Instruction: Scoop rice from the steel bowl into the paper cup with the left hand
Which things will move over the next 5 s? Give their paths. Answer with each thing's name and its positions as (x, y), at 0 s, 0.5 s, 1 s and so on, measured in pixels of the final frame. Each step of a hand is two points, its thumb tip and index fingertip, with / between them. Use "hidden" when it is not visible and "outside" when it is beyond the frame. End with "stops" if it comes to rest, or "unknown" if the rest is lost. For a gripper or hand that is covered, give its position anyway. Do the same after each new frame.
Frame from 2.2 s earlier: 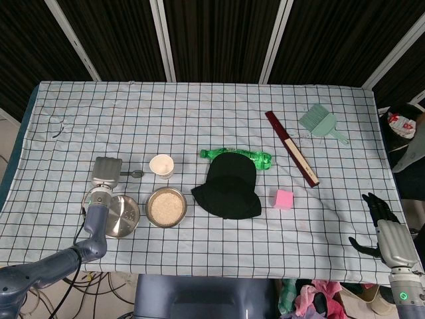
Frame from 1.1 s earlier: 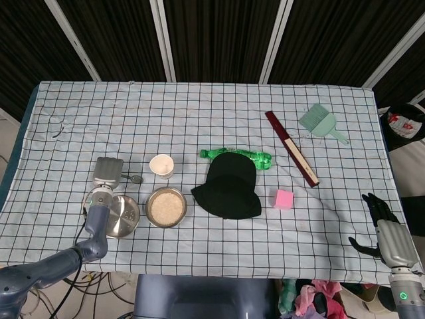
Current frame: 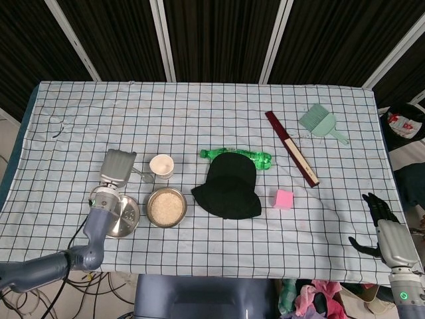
metal spoon: (139, 173) (152, 174) (159, 185) (159, 191) (161, 195) (163, 199) (165, 201) (165, 202) (162, 203) stops
left robot hand: (131, 165)/(128, 168) (152, 161)/(146, 167) (163, 173)/(156, 176) (165, 179)/(158, 181) (166, 182)/(161, 185) (168, 186)/(163, 190) (169, 189)/(165, 193) (168, 189)/(163, 193) (163, 189)/(158, 193) stops

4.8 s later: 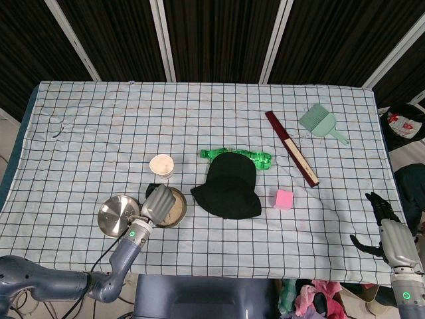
metal spoon: (162, 205) (160, 204) (156, 201) (150, 191) (148, 173) (146, 162) (152, 158) (155, 156) (157, 155) (159, 152) (164, 150)
left robot hand: (161, 189)/(156, 193) (159, 187)/(153, 191) (158, 185)/(149, 190) (152, 175)/(142, 182) (149, 158)/(141, 165) (147, 146)/(139, 154) (153, 142)/(144, 148) (156, 141)/(147, 146) (158, 140)/(150, 145) (161, 140)/(156, 143) (169, 146)/(163, 146)

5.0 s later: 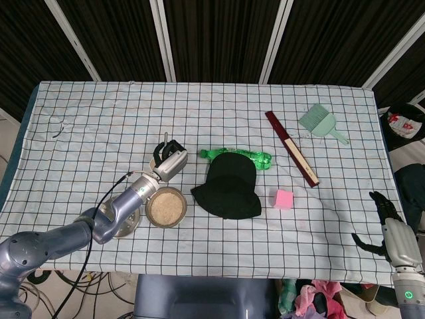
metal spoon: (164, 150) (165, 150) (163, 149) (161, 149) (146, 159) (118, 181) (109, 200) (114, 208) (116, 211) stops
left robot hand: (169, 146)/(163, 146) (171, 146)/(165, 146) (168, 145)/(163, 145) (166, 141)/(159, 143) (151, 144)/(142, 150) (122, 162)/(112, 173) (110, 183)/(103, 195) (115, 195)/(109, 203) (118, 197)/(113, 207) (117, 194)/(111, 205) (112, 189)/(103, 199)

